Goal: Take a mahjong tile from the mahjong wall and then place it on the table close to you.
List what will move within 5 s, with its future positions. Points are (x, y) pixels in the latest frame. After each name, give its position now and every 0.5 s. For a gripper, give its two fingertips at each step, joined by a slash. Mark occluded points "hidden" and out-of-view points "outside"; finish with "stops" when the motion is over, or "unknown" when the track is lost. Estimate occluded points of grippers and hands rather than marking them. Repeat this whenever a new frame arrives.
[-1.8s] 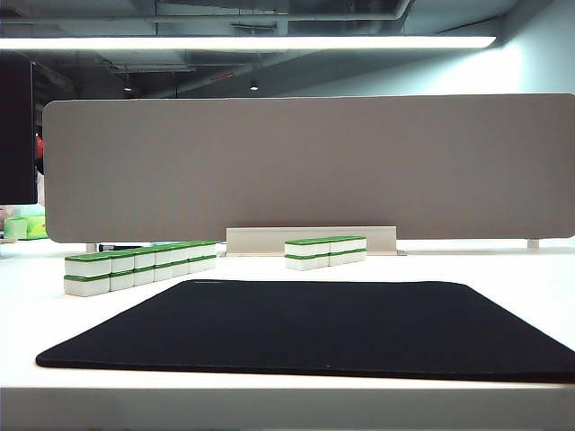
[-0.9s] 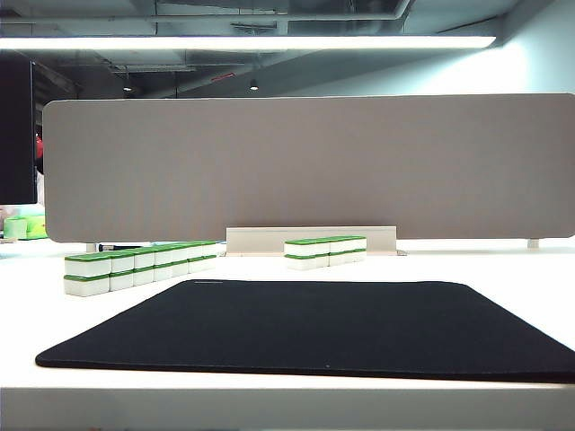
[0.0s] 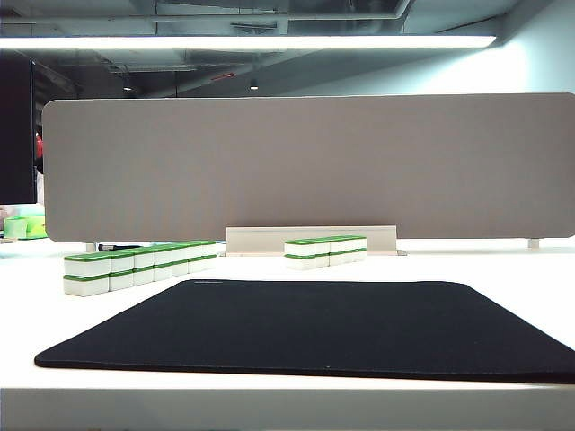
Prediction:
robot's left gripper: outside outside outside outside outside (4, 100)/(12, 97) (23, 101)/(42, 93) (32, 120)/(61, 110) (54, 146)/(84, 139) (49, 164)/(76, 161) (50, 161)/(75, 159)
robot's right gripper: outside outside outside outside outside (516, 68)/(516, 68) (507, 70)/(507, 70) stops

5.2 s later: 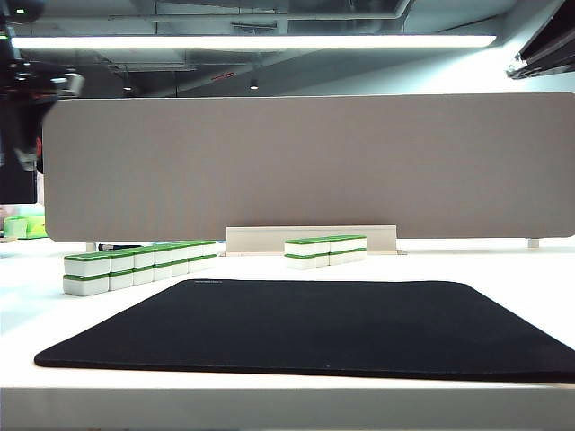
robot's left gripper: outside/(23, 163) outside outside/(15, 142) (74, 178)/(102, 179) (63, 225)/(94, 226) (69, 244)/(100, 247) (74, 267)/(105, 271) (78, 280)/(108, 285) (73, 283)/(103, 289) (75, 288)/(98, 293) (69, 290)/(93, 294)
robot's right gripper: (507, 72)/(507, 72) (507, 72)/(507, 72) (507, 72)/(507, 72) (507, 76)/(507, 76) (507, 76)/(507, 76) (507, 77)/(507, 77) (507, 80)/(507, 80) (507, 80)/(507, 80) (508, 80)/(508, 80) (513, 84)/(513, 84) (513, 84)/(513, 84)

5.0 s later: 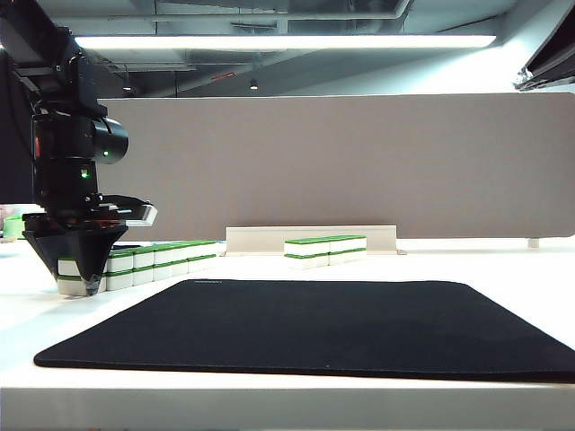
green and white mahjong tile: (82, 267) (83, 267) (83, 266) (84, 239) (91, 231) (140, 204) (229, 202) (338, 197) (379, 231) (380, 278) (379, 284)
green and white mahjong tile: (82, 285) (82, 285) (83, 284) (84, 257) (94, 248) (146, 222) (234, 221) (343, 220) (385, 257) (385, 307) (381, 312)
robot's left gripper: (68, 290)/(92, 294) (71, 289)/(90, 292) (71, 287)/(91, 290) (71, 263)/(90, 266) (86, 251)/(108, 248) (143, 231)/(164, 221) (235, 229)/(253, 224) (347, 218)/(362, 223) (384, 260)/(398, 264) (381, 315)/(394, 324) (372, 320)/(391, 337)
robot's right gripper: (513, 84)/(513, 84) (513, 84)/(513, 84) (513, 84)/(513, 84) (513, 85)/(513, 85) (513, 85)/(513, 85) (513, 85)/(513, 85) (513, 85)/(513, 85) (514, 86)/(514, 86) (523, 98)/(523, 98) stops

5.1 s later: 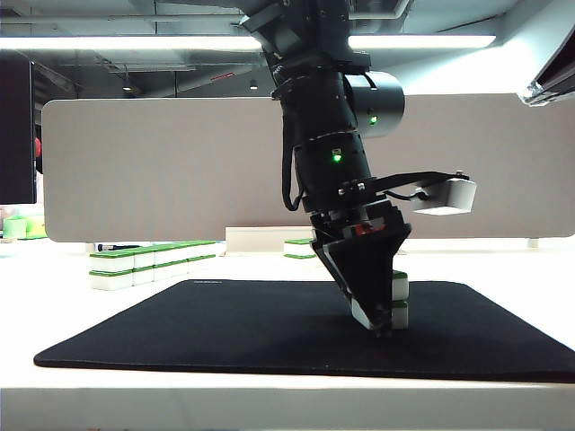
robot's left gripper: (372, 320)/(390, 337) (321, 317)/(337, 343) (240, 281)/(245, 311) (159, 201)/(176, 221) (109, 198)/(130, 218) (97, 199)/(129, 209) (97, 205)/(133, 210) (95, 230)/(131, 235) (97, 256)/(132, 262) (100, 270)/(134, 277) (102, 280)/(130, 285)

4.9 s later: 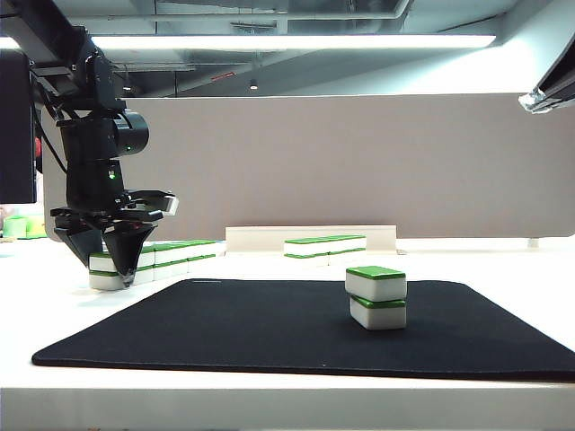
green and white mahjong tile: (111, 261) (111, 261) (129, 243) (187, 229) (252, 241) (304, 276) (317, 278) (317, 280) (306, 287) stops
green and white mahjong tile: (111, 280) (111, 280) (129, 261) (188, 247) (251, 262) (301, 302) (314, 305) (315, 308) (305, 317) stops
robot's left gripper: (103, 279)/(129, 284) (106, 280)/(125, 284) (106, 252)/(126, 253) (184, 253)/(198, 254) (261, 259)/(273, 261) (303, 314)/(316, 317) (321, 315)/(334, 319) (317, 316)/(333, 321) (302, 319)/(325, 324) (292, 309)/(315, 314) (251, 261)/(267, 262)

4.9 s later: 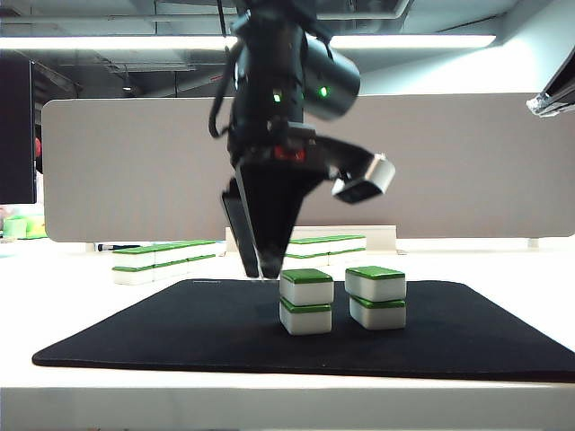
robot's left gripper: (256, 282)/(272, 283) (207, 155)/(211, 161) (184, 100)/(185, 100) (136, 33)/(136, 33) outside outside (10, 11)/(11, 11) outside outside outside outside

